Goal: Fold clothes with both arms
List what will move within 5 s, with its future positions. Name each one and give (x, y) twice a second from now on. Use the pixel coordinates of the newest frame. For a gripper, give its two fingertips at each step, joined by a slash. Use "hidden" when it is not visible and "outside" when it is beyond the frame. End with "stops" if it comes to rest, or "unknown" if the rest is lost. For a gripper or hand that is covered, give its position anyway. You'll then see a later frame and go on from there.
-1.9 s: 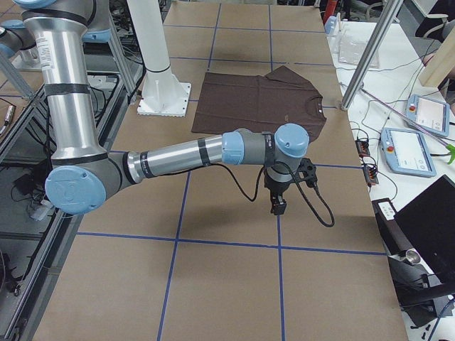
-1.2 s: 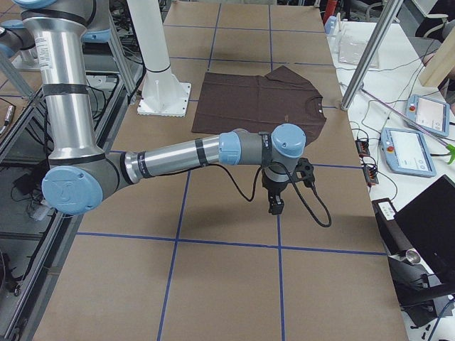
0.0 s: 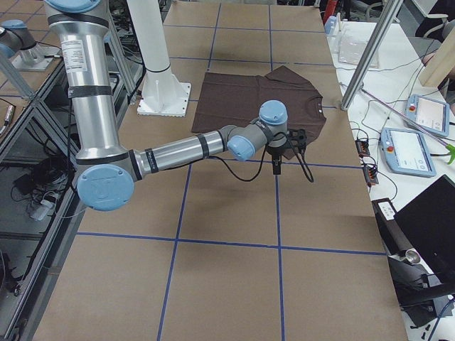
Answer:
robot's right gripper: (277, 153)/(278, 173) (294, 141)/(290, 157) (297, 143)/(293, 157) (295, 147)/(292, 159) (294, 150)/(291, 161) (292, 156)/(292, 156) (290, 157)/(290, 158) (291, 151)/(288, 161) (293, 148)/(289, 158) (291, 152)/(288, 162) (290, 155)/(287, 163)

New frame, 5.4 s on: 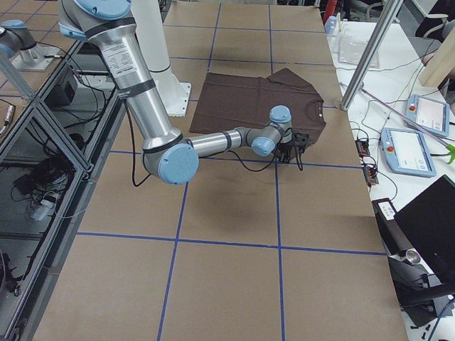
robot's left gripper: outside outside outside outside outside (267, 4)/(262, 7) (278, 33)/(278, 37) (286, 54)/(289, 60) (283, 64)/(286, 69) (284, 65)/(287, 70) (286, 66)/(288, 71)
robot's right gripper: (288, 159)/(287, 163) (287, 159)/(287, 159) (290, 145)/(290, 145) (296, 123)/(296, 123) (297, 111)/(295, 115) (293, 90)/(288, 104) (287, 89)/(282, 105) (288, 92)/(282, 109) stops

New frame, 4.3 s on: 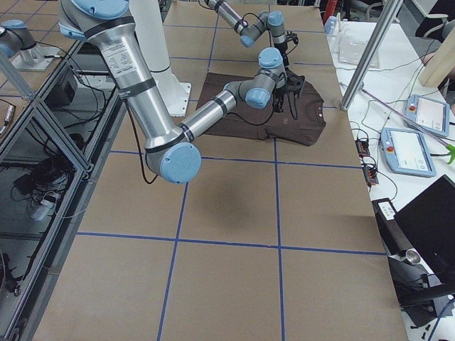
robot's left gripper: (283, 65)/(286, 70) (286, 66)/(288, 71) (286, 67)/(288, 71) (287, 69)/(288, 70) (290, 68)/(290, 68) (290, 78)/(290, 78) (293, 84)/(293, 84) (283, 74)/(287, 76) (271, 66)/(274, 67) stops
robot's right gripper: (287, 94)/(281, 111) (287, 94)/(282, 111) (287, 94)/(282, 111) (287, 94)/(281, 111) (287, 94)/(281, 111) (287, 93)/(281, 110) (287, 93)/(281, 110) (275, 87)/(268, 103) (231, 86)/(223, 99) (211, 108)/(201, 119) (204, 119)/(195, 129)

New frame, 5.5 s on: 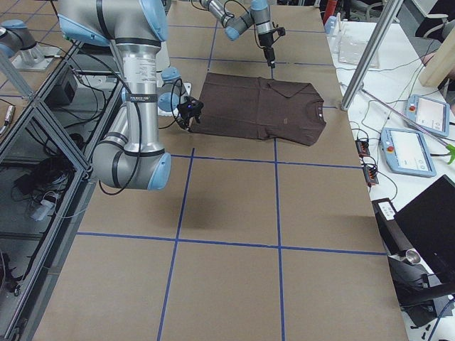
robot's left gripper: (270, 67)/(273, 69) (270, 67)/(273, 69) (270, 67)/(273, 69) (270, 67)/(273, 69) (270, 67)/(273, 69) (270, 67)/(273, 69) (270, 67)/(273, 69) (270, 66)/(273, 68) (246, 66)/(249, 68) (220, 64)/(223, 68) (212, 69)/(215, 73)
robot's right gripper: (199, 123)/(190, 132) (197, 126)/(191, 132) (194, 129)/(193, 130) (193, 129)/(193, 129) (194, 128)/(190, 132) (195, 127)/(188, 134) (192, 130)/(191, 131) (192, 127)/(192, 127) stops

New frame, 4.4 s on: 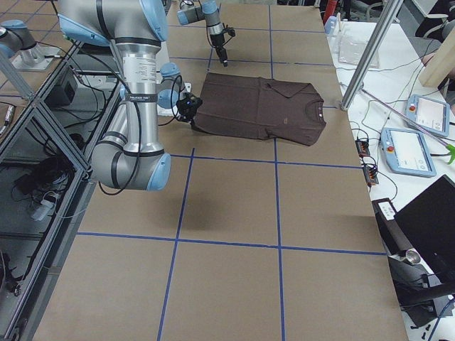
dark brown T-shirt: (257, 109) (257, 109) (257, 109) (257, 109) (257, 108) (255, 107) (253, 106) (245, 104) (258, 104) (270, 104) (273, 105)
robot's left gripper: (223, 63)/(226, 67) (213, 68)/(216, 73) (210, 70)/(213, 75) (208, 71)/(211, 76) (208, 73)/(210, 76) (207, 75)/(207, 75) (197, 71)/(197, 71) (192, 63)/(192, 63) (236, 57)/(236, 57) (268, 59)/(268, 59) (281, 70)/(281, 70)
robot's right gripper: (193, 124)/(193, 125) (193, 125)/(193, 125) (193, 125)/(193, 125) (193, 125)/(193, 125) (193, 125)/(193, 125) (193, 125)/(193, 126) (189, 125)/(189, 125) (190, 117)/(190, 117) (230, 111)/(230, 111) (267, 119)/(267, 119) (289, 129)/(289, 129)

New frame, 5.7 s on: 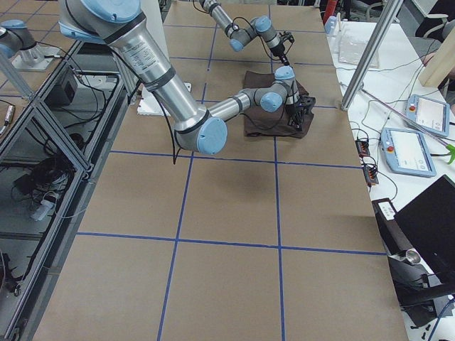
robot's right gripper: (299, 129)/(299, 130) (300, 117)/(296, 124) (270, 113)/(261, 125) (261, 122)/(251, 134) (255, 127)/(246, 137) (249, 132)/(246, 135) (245, 130)/(245, 130) (245, 130)/(245, 131) (251, 127)/(243, 136) (251, 130)/(245, 137) (249, 134)/(249, 134)

